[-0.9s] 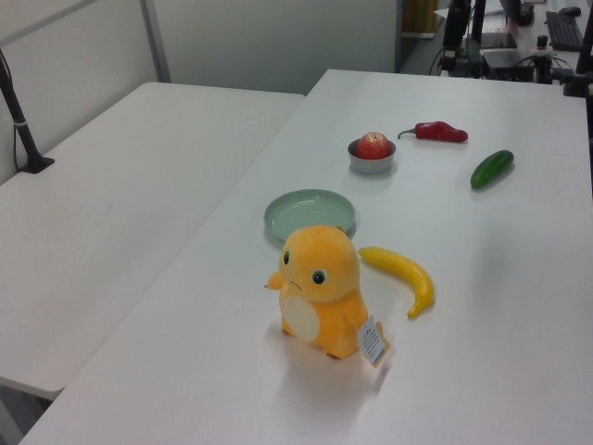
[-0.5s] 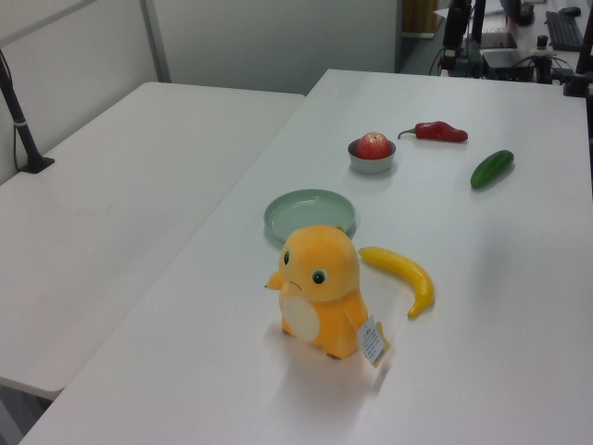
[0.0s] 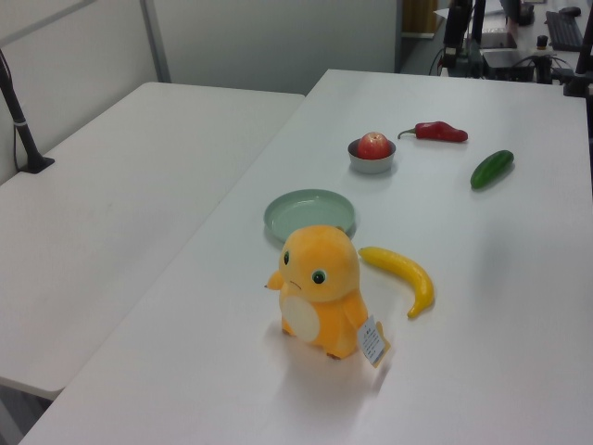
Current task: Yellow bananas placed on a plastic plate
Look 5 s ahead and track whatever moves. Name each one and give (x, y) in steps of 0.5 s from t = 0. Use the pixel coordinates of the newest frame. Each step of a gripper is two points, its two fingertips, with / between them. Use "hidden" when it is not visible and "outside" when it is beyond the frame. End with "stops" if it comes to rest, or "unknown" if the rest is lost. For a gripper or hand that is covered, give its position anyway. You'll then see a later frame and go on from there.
yellow banana: (407, 273) (407, 273) (407, 273) (407, 273) (407, 273) (407, 273) (412, 273) (398, 251) (362, 207) (326, 192) (309, 193)
gripper: (456, 52)/(448, 66) (453, 72)/(448, 88) (453, 136)/(437, 156) (443, 200)/(423, 222) (423, 235)/(397, 255) (415, 251)/(392, 272) (407, 264)/(400, 274) (402, 256)/(395, 264) (363, 196)/(356, 202) (326, 188)/(318, 192) (311, 191)/(303, 195)

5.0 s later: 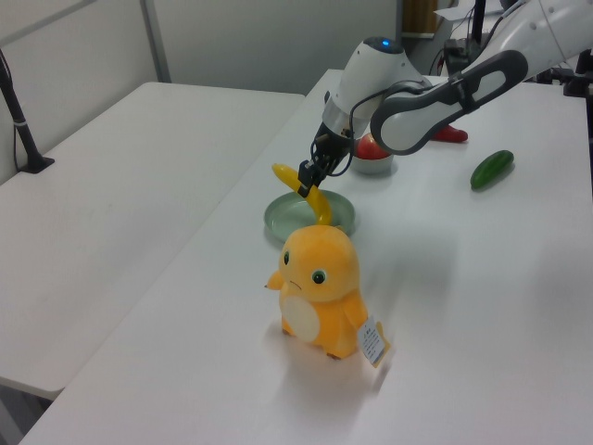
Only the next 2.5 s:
yellow banana: (309, 193) (309, 205) stops
gripper: (311, 190)/(303, 194) (315, 198)/(304, 204) (319, 188)/(300, 199) (370, 127)/(347, 143) (463, 66)/(439, 83) (497, 43)/(480, 58)

